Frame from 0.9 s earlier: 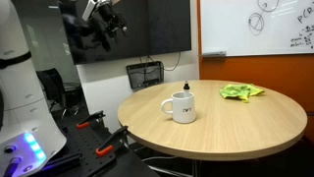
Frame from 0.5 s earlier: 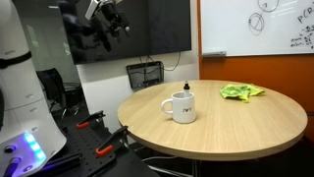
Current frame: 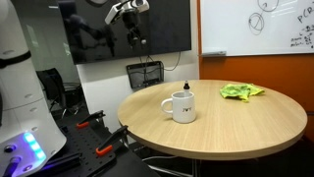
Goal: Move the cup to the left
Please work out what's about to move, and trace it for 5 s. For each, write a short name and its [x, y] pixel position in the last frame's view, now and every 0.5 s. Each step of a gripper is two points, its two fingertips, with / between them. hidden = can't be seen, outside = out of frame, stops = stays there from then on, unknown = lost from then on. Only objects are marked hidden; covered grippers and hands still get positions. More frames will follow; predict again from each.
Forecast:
white mug: [182, 107] [182, 107] [182, 107] [182, 107] [182, 107] [182, 107] [182, 107] [180, 107] [176, 105] [163, 96] [157, 99]
marker with black cap: [186, 99] [186, 99] [186, 99] [186, 99] [185, 99] [185, 99] [185, 99] [183, 99] [179, 97] [165, 89] [159, 92]
gripper: [145, 49]/[136, 52] [161, 72]/[152, 71] [169, 84]/[161, 82] [172, 96]/[165, 92] [175, 94]/[167, 90] [179, 93]/[170, 90] [179, 98]/[172, 95] [176, 99]/[174, 98] [175, 99]/[174, 98] [163, 89]/[162, 88] [159, 86]/[159, 85]

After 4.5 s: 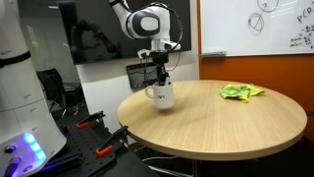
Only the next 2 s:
white mug: [162, 95] [157, 99] [151, 103] [152, 105] [153, 105]
marker with black cap: [164, 89] [158, 93] [152, 96] [152, 100] [153, 100]
gripper: [162, 88]/[162, 88] [158, 86]/[159, 85] [154, 94]/[154, 94] [154, 94]/[156, 92] [154, 88]/[158, 82]

